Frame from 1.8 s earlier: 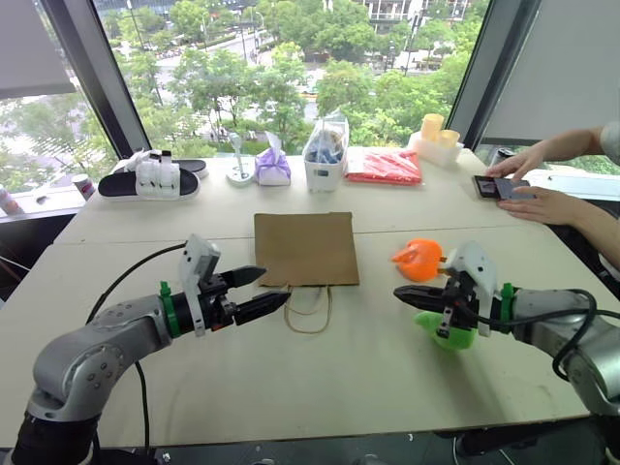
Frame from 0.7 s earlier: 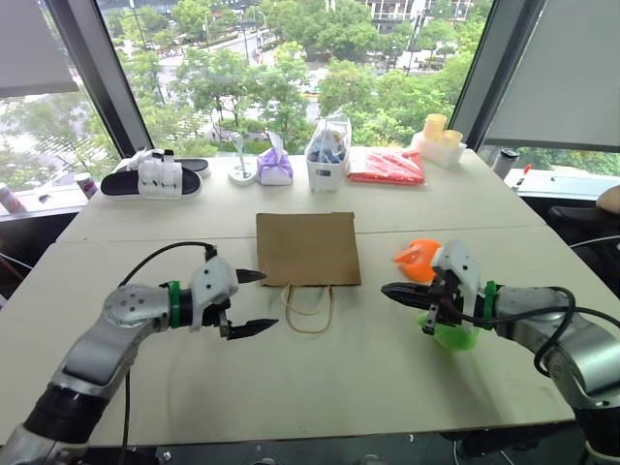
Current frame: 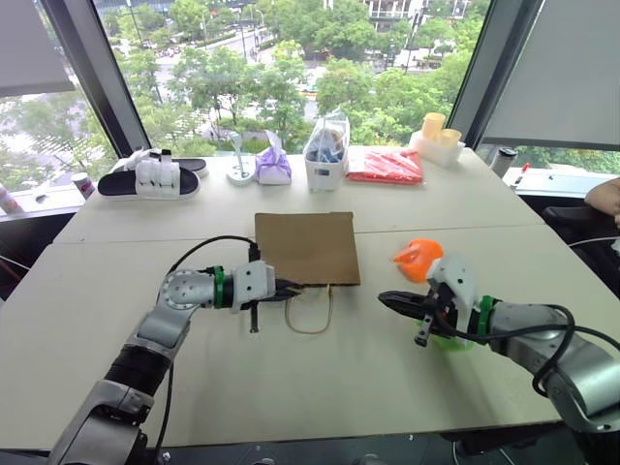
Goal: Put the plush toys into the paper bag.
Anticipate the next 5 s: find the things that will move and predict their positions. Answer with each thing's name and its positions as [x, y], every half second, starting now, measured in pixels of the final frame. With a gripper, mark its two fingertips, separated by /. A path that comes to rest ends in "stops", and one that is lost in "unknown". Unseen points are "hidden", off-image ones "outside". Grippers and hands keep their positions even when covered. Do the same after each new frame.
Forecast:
brown paper bag: [306, 250] [313, 255] [302, 250] [310, 257] [319, 259] [320, 257] [319, 255] [317, 252] [314, 251] [310, 253] [311, 256]
green plush toy: [446, 321] [446, 321] [441, 318] [440, 317] [443, 317] [423, 302] [398, 284] [350, 262] [313, 254] [313, 272] [311, 279]
orange plush chicken: [419, 260] [416, 258] [416, 258] [416, 258] [416, 258] [416, 258] [416, 258] [416, 258] [416, 258] [414, 257] [409, 252]
left gripper: [303, 287]/[300, 292] [318, 243]/[320, 247] [306, 141]/[309, 145] [316, 192]/[318, 196] [317, 205]/[319, 209] [316, 198]/[318, 202] [315, 192]/[317, 195] [320, 191]/[322, 195] [318, 187]/[320, 190] [303, 175]/[305, 179] [305, 175]/[307, 179]
right gripper: [378, 297]/[381, 294] [333, 279]/[336, 275] [307, 259]/[313, 256] [304, 273]/[308, 267] [387, 299]/[413, 278] [395, 299]/[419, 279] [379, 291]/[392, 278] [333, 270]/[344, 260] [298, 259]/[313, 247] [328, 267]/[350, 252] [380, 259]/[397, 244]

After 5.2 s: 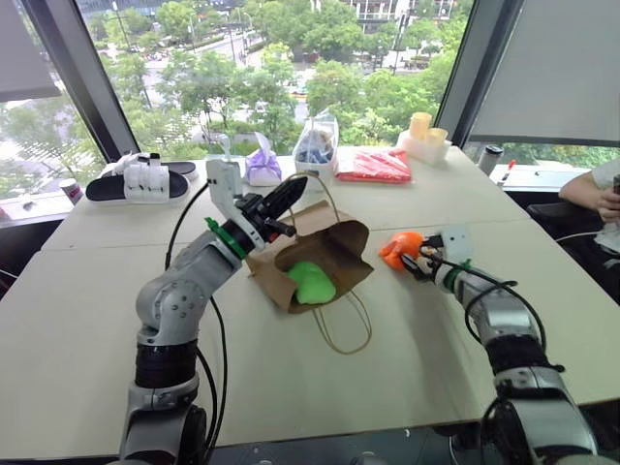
brown paper bag: [311, 257] [311, 257] [311, 257] [311, 257] [313, 257] [313, 257] [317, 251] [331, 232] [331, 243] stops
green plush toy: [311, 282] [311, 282] [311, 282] [313, 281] [315, 280] [315, 280] [317, 269] [326, 230] [325, 252] hidden hidden
orange plush chicken: [407, 250] [402, 244] [387, 267] [331, 252] [323, 244] [320, 244] [320, 244] hidden [343, 239] [332, 240] [332, 240]
dark smartphone: [617, 185] [618, 185] hidden hidden hidden hidden hidden [613, 198] [611, 193] stops
left gripper: [306, 175]/[308, 179] [305, 175]/[307, 179] [309, 174]/[311, 178] [313, 173]/[315, 177] [312, 173]/[314, 177] [313, 171]/[315, 175] [308, 159]/[310, 163] [297, 132]/[299, 135] [307, 187]/[312, 190] [281, 212]/[304, 222] [274, 234]/[292, 253]
right gripper: [401, 256]/[416, 241] [400, 249]/[409, 236] [390, 275]/[399, 268] [333, 258]/[342, 253] [319, 263]/[338, 247] [350, 315]/[378, 295] [356, 281]/[362, 277] [371, 190]/[376, 187] [367, 231]/[373, 229] [378, 224]/[393, 220] [425, 218]/[430, 216]

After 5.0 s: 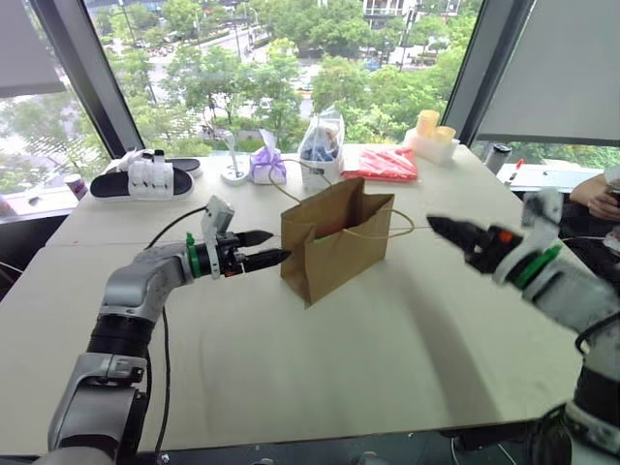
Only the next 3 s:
brown paper bag: [335, 241] [335, 241] [335, 242] [340, 240] [348, 245] [343, 270] [339, 290]
left gripper: [274, 234]/[292, 253] [285, 246]/[302, 269] [312, 249]/[332, 261] [317, 242]/[327, 247] [314, 238]/[320, 246] [295, 248]/[301, 269] [273, 252]/[277, 282]
right gripper: [425, 218]/[430, 216] [356, 260]/[361, 257] [348, 255]/[353, 253] [381, 275]/[385, 272] [434, 313]/[438, 310] [439, 312]/[443, 309] [434, 309]/[438, 306]

